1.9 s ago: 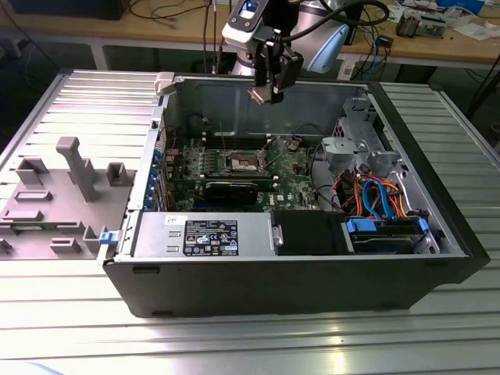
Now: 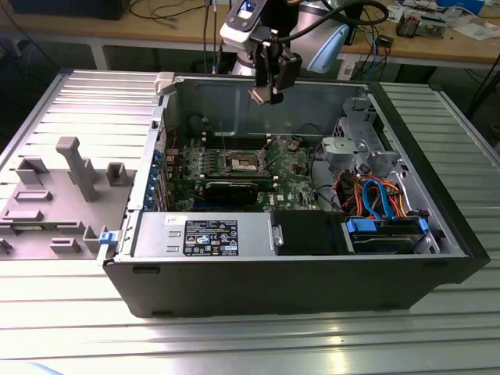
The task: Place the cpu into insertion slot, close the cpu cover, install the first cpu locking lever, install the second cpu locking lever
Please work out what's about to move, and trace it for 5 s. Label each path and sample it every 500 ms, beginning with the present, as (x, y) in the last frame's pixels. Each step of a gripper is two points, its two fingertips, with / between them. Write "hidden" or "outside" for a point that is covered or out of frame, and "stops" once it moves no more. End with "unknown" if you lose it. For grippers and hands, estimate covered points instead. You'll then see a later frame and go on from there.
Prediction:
gripper: (273, 102)/(262, 89) (273, 104)/(262, 90) (271, 104)/(262, 90) (270, 105)/(261, 91) (269, 107)/(261, 92) (269, 108)/(262, 93) (269, 108)/(262, 93) (269, 108)/(262, 93) (268, 109)/(263, 94) stops

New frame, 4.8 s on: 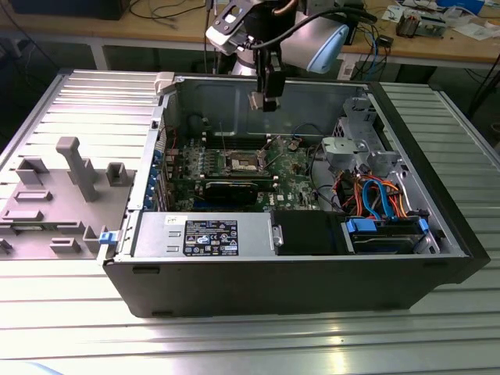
silver CPU chip: (264, 100) (263, 105) (263, 109) (262, 110) (262, 110) (262, 112) stops
gripper: (268, 110)/(263, 96) (266, 115)/(263, 101) (265, 119)/(262, 104) (265, 119)/(262, 105) (265, 119)/(262, 105) (265, 120)/(262, 106) stops

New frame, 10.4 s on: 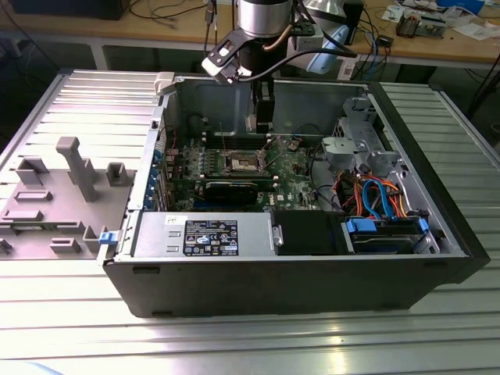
silver CPU chip: (259, 123) (257, 126) (254, 129) (253, 134) (253, 137) (252, 139) (251, 142) (250, 145) (249, 150) (247, 154) (245, 158)
gripper: (261, 132)/(259, 117) (260, 132)/(258, 117) (256, 136)/(254, 122) (255, 141)/(254, 126) (254, 147)/(253, 133) (254, 148)/(253, 133) (254, 149)/(252, 134) (252, 154)/(251, 139) (251, 158)/(249, 143) (249, 162)/(248, 148) (246, 166)/(245, 151)

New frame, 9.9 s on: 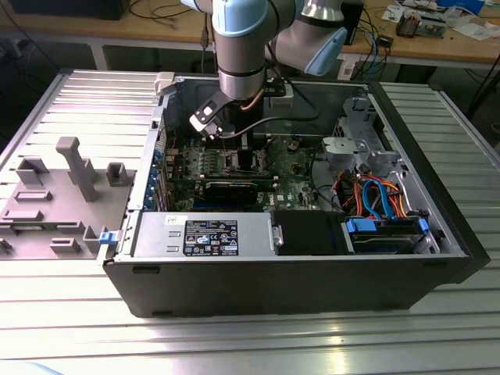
gripper: (245, 170)/(244, 156) (245, 171)/(244, 155) (245, 171)/(244, 155) (245, 170)/(244, 153) (245, 165)/(245, 149) (246, 162)/(245, 152) (245, 159)/(245, 155) stops

